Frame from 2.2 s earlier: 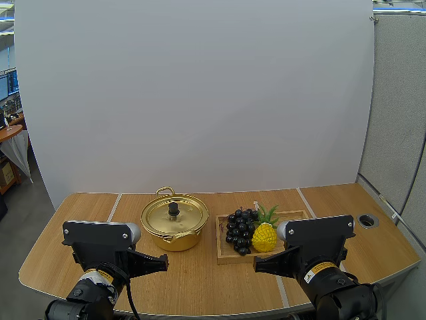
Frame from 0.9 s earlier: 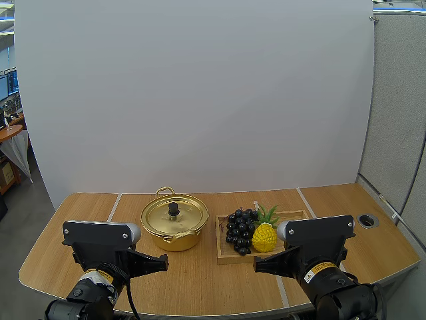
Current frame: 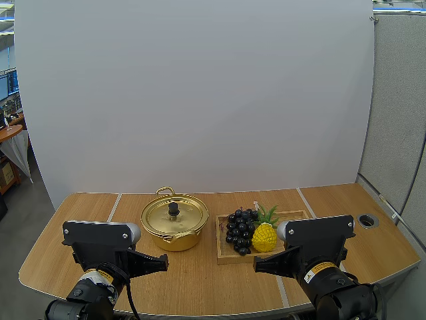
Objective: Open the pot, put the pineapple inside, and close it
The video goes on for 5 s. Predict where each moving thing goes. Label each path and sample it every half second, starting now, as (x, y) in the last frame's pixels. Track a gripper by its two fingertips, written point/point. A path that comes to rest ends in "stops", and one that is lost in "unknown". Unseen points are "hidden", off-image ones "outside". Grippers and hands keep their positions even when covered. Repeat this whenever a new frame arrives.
gold pot lid with black knob: (174, 214) (174, 214) (174, 214) (174, 214) (174, 214) (174, 214) (174, 214) (174, 214) (174, 214) (174, 208) (171, 176)
robot's left gripper: (132, 237)/(132, 237) (132, 237)/(132, 237) (131, 234)/(131, 234) (110, 167)/(110, 167) (103, 155)/(103, 155) (124, 176)/(124, 176) (125, 177)/(146, 179) (143, 185)/(169, 197) (169, 187)/(189, 200) (168, 200)/(186, 214) (173, 205)/(180, 210)
robot's right gripper: (290, 246)/(290, 246) (290, 246)/(290, 246) (290, 244)/(290, 244) (303, 188)/(303, 188) (310, 175)/(310, 175) (293, 189)/(293, 189) (270, 212)/(298, 213) (265, 211)/(303, 213) stops

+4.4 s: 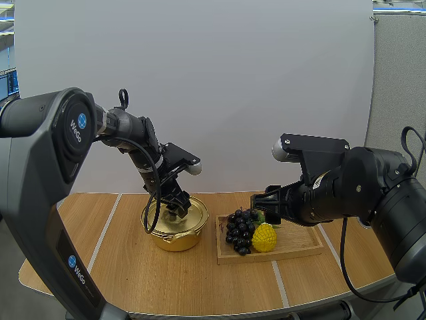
gold pot lid with black knob: (174, 214) (172, 183) (169, 151) (156, 80) (138, 2) hidden hidden hidden hidden hidden hidden
robot's left gripper: (168, 200)/(186, 214) (173, 205)/(180, 210) (172, 183)/(179, 188) (159, 45)/(169, 51) outside outside stops
robot's right gripper: (265, 211)/(303, 213) (265, 211)/(303, 213) (265, 211)/(303, 213) (265, 212)/(303, 213) (265, 212)/(303, 213) (261, 203)/(298, 210) (260, 200)/(292, 211) (269, 210)/(299, 221) (258, 220)/(287, 232) (256, 230)/(284, 242) (256, 238)/(283, 249)

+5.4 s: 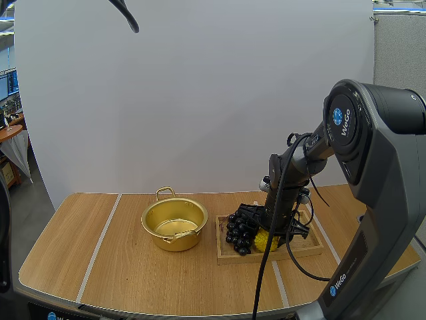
yellow toy pineapple: (266, 231) (252, 191) (184, 161) (178, 197) (178, 218) (177, 224) stops
robot's right gripper: (256, 238)/(280, 248) (233, 188)/(258, 196) (177, 168)/(205, 169) (169, 209)/(194, 206) (168, 225)/(193, 222) (166, 231)/(190, 227) (163, 224)/(191, 219) (163, 177)/(195, 174) (198, 178)/(234, 170) (236, 211)/(274, 198) (270, 213)/(270, 213)

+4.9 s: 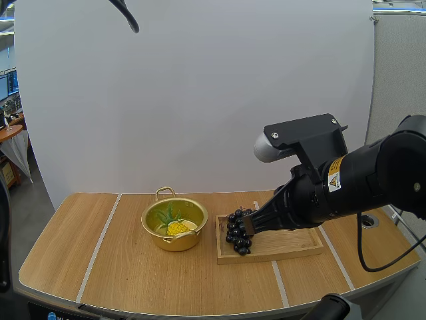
gold pot lid with black knob: hidden hidden hidden hidden (160, 36) (163, 100) (166, 164) (168, 187) (170, 199) (172, 212) (172, 214)
robot's left gripper: outside outside outside outside (155, 22)/(165, 28) (165, 108)/(173, 113) (166, 161)/(174, 168) (171, 185)/(179, 190) (172, 196)/(179, 201) (172, 204)/(179, 209) (173, 204)/(179, 209)

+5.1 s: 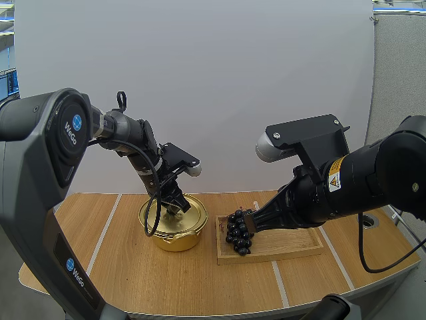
robot's left gripper: (173, 204)/(179, 209) (175, 203)/(182, 208) (174, 202)/(184, 210) (169, 172)/(188, 188) (140, 64)/(169, 90) (107, 43)/(147, 74) (111, 77)/(111, 77) (89, 89)/(90, 89) (96, 107)/(96, 107) (104, 133)/(104, 133) (109, 149)/(110, 149)
robot's right gripper: (273, 212)/(273, 212) (273, 212)/(273, 212) (273, 212)/(273, 212) (273, 212)/(273, 212) (273, 212)/(273, 212) (273, 212)/(273, 212) (295, 197)/(295, 197) (331, 162)/(331, 162) (368, 120)/(368, 120) (375, 110)/(375, 110) (326, 156)/(326, 156)

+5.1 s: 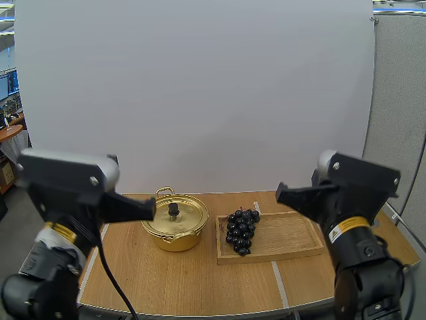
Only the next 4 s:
robot's left gripper: (111, 154)/(111, 154) (123, 194)/(123, 194) (127, 214)/(128, 214) (135, 233)/(135, 233) stops
robot's right gripper: (322, 165)/(322, 165) (312, 190)/(312, 190) (294, 207)/(294, 207) (290, 241)/(290, 241) (290, 245)/(290, 245) stops

